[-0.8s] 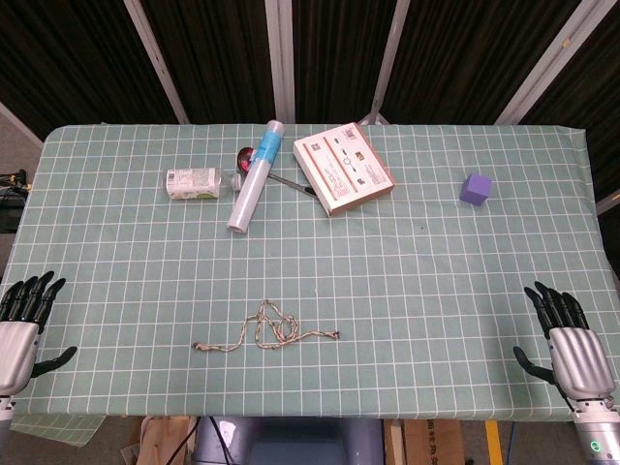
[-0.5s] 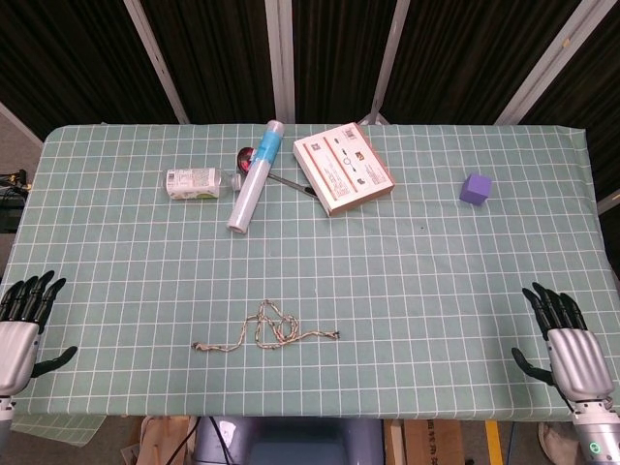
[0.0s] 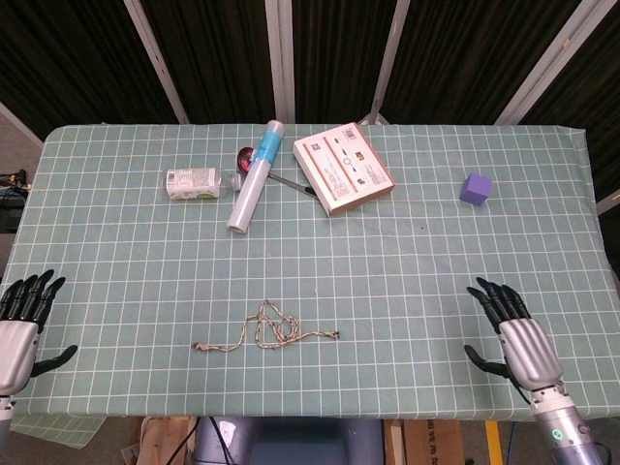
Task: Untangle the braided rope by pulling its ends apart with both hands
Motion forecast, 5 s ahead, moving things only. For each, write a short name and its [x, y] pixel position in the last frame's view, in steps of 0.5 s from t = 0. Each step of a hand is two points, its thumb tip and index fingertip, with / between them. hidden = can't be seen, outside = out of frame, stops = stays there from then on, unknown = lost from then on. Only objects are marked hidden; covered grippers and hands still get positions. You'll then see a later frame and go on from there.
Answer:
left robot hand: [77, 347]/[64, 278] [79, 346]/[69, 277] [80, 344]/[70, 276] [81, 344]/[71, 276] [81, 344]/[71, 275] [81, 344]/[70, 275] [83, 344]/[73, 275] [131, 341]/[134, 292] [192, 346]/[198, 315] [214, 356]/[217, 336] [220, 353]/[223, 343]
right robot hand: [465, 346]/[468, 288] [382, 345]/[377, 324] [345, 342]/[343, 327] [329, 340]/[328, 327] [326, 336]/[327, 327] [327, 334]/[329, 327] [329, 332]/[331, 327] [335, 328]/[336, 323] [343, 325]/[345, 320] stops

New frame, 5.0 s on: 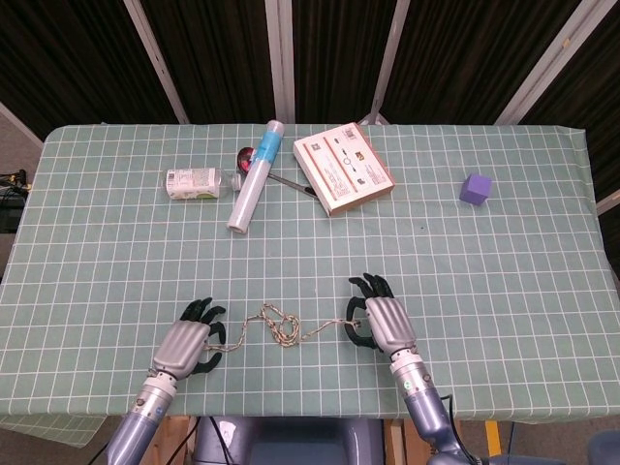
braided rope: [280, 329] [281, 329] [282, 328] [291, 324] [295, 305] [297, 292] [304, 289] [315, 292] [328, 296] [334, 300] [334, 303]
left robot hand: [220, 353]/[223, 343] [222, 350]/[224, 344] [222, 350]/[223, 345] [220, 338]/[221, 333] [193, 309]/[194, 305] [150, 296]/[151, 292] [126, 299]/[127, 295] [131, 302]/[131, 298] [147, 303]/[147, 298] [152, 310]/[155, 292] [141, 321]/[143, 276]
right robot hand: [347, 324]/[349, 320] [348, 324]/[350, 319] [350, 323]/[351, 318] [359, 315]/[361, 310] [396, 294]/[397, 289] [448, 280]/[451, 275] [486, 278]/[489, 274] [501, 284]/[504, 280] [505, 290]/[508, 286] [506, 295]/[514, 271] [507, 303]/[520, 255]

